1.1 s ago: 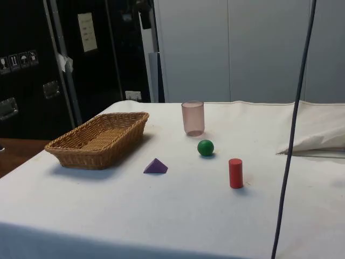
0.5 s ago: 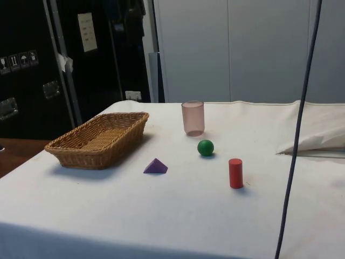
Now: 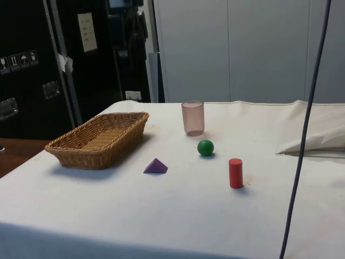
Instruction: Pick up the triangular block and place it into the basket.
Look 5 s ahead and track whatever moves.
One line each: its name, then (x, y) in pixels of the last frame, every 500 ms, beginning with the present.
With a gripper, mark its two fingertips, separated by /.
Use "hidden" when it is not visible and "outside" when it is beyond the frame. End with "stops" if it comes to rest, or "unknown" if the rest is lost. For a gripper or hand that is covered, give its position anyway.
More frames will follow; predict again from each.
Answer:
purple triangular block: (156, 167) (156, 167) (156, 167) (156, 167) (156, 167) (156, 167) (156, 167) (155, 166) (151, 162) (148, 158) (142, 151)
black two-finger gripper: (126, 72)/(141, 60) (134, 93)/(148, 79) (137, 109)/(150, 94) (141, 125)/(152, 110) (144, 138)/(156, 122) (146, 148)/(158, 132) (146, 161)/(159, 144) (145, 170)/(158, 153) (144, 165)/(154, 152) (142, 160)/(150, 151) (138, 153)/(144, 148)

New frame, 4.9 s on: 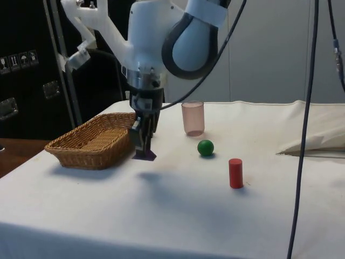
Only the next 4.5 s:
purple triangular block: (144, 154) (132, 138) (120, 123) (111, 114) (102, 115) (111, 126) (107, 133) (103, 141) (101, 144) (101, 144)
black two-finger gripper: (141, 156)/(146, 151) (128, 140)/(134, 135) (116, 124)/(122, 120) (106, 116)/(113, 112) (98, 117)/(105, 113) (107, 128)/(113, 124) (103, 131)/(115, 124) (100, 135)/(116, 124) (96, 126)/(115, 115) (93, 114)/(112, 104)

